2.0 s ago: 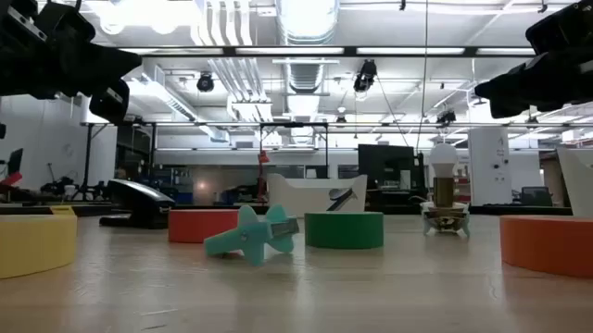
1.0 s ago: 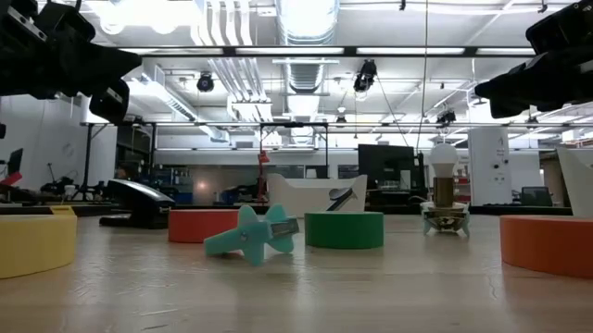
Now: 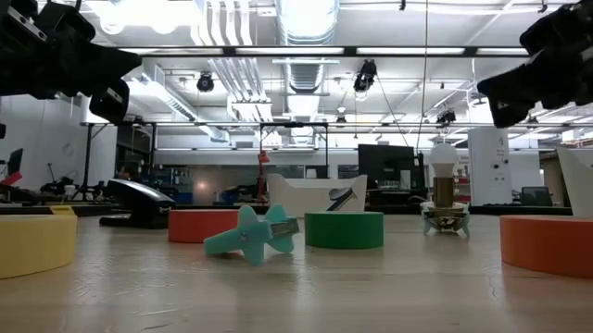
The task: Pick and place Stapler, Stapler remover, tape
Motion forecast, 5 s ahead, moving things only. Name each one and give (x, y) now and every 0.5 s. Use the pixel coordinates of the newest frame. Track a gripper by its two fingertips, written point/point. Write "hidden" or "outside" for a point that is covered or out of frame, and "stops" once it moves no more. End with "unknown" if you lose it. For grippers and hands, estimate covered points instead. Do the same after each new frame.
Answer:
pale teal staple remover: (447, 220) (447, 220) (447, 220) (447, 220) (447, 220) (447, 220) (450, 218) (454, 215) (450, 205) (444, 137) (537, 60)
robot's right gripper: (480, 87)/(480, 87) (475, 40)/(475, 40) (429, 56)/(428, 58) (402, 106)/(390, 120) (418, 163)/(403, 169) (433, 192)/(414, 192) (435, 213)/(420, 212) (431, 216)/(425, 215) (422, 209)/(422, 209) (405, 136)/(405, 136) (493, 61)/(493, 61)

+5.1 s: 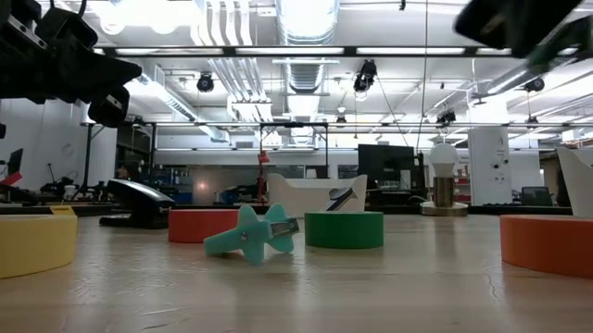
robot's right gripper: (525, 55)/(525, 55) outside outside outside outside outside outside outside (508, 82)/(494, 90) (403, 109)/(392, 105) (370, 177)/(352, 155)

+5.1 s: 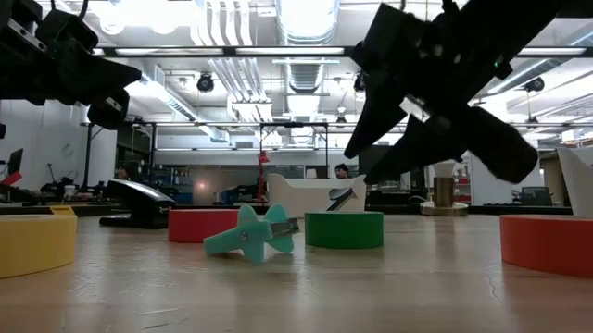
black staple remover: (346, 208) (346, 208) (346, 208) (346, 208) (345, 208) (343, 191) (371, 139) (447, 70) hidden hidden hidden
robot's right gripper: (365, 182)/(348, 159) (348, 190)/(334, 170) (349, 196)/(337, 180) (348, 199)/(339, 188) (343, 195)/(341, 192) (330, 164)/(330, 164) (355, 114)/(355, 114) (441, 43)/(441, 43) (591, 31)/(591, 31) outside outside

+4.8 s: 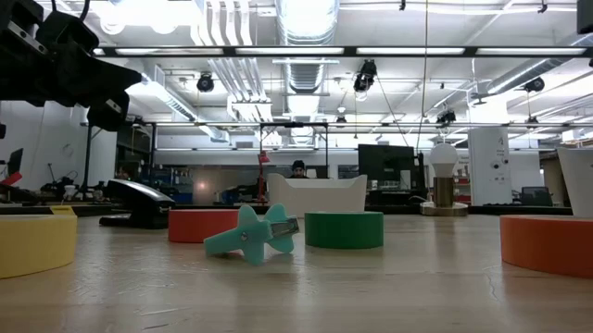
robot's right gripper: outside outside outside outside/(583, 58) (452, 18)/(446, 29) (334, 88)/(337, 103) (274, 166)/(282, 179) (266, 193)/(276, 203) (268, 193)/(276, 202) (269, 195)/(277, 204) (273, 199)/(280, 208)

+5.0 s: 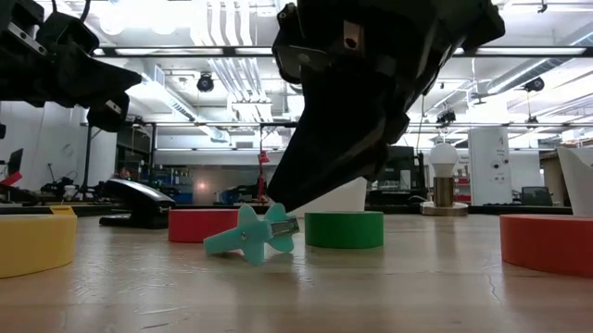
teal staple remover: (253, 235) (262, 235) (270, 235) (359, 170) (448, 105) (547, 84) hidden hidden hidden hidden hidden
robot's right gripper: (273, 199)/(280, 208) (267, 221)/(273, 226) (282, 229)/(283, 229) (308, 174)/(308, 174) (429, 101)/(429, 101) (566, 64)/(566, 64) outside outside outside outside outside

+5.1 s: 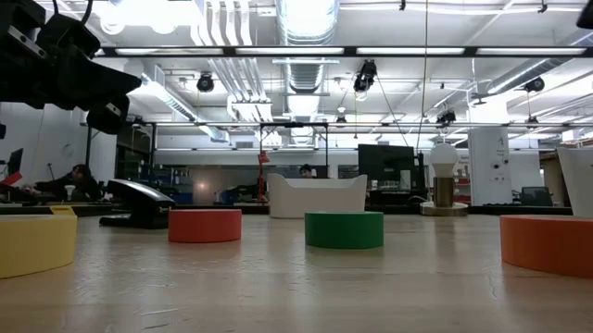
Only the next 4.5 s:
orange tape roll: (559, 245) (559, 245) (559, 245) (560, 245) (562, 244) (518, 220) (441, 174) (362, 126) (326, 123) (322, 139)
robot's right gripper: outside (559, 55)/(541, 74) (575, 171)/(543, 180) (556, 230)/(522, 228) (547, 244)/(534, 242) (503, 236)/(496, 235) (427, 187)/(424, 188) (352, 128)/(352, 129) (320, 124)/(321, 125) (323, 137)/(325, 137)

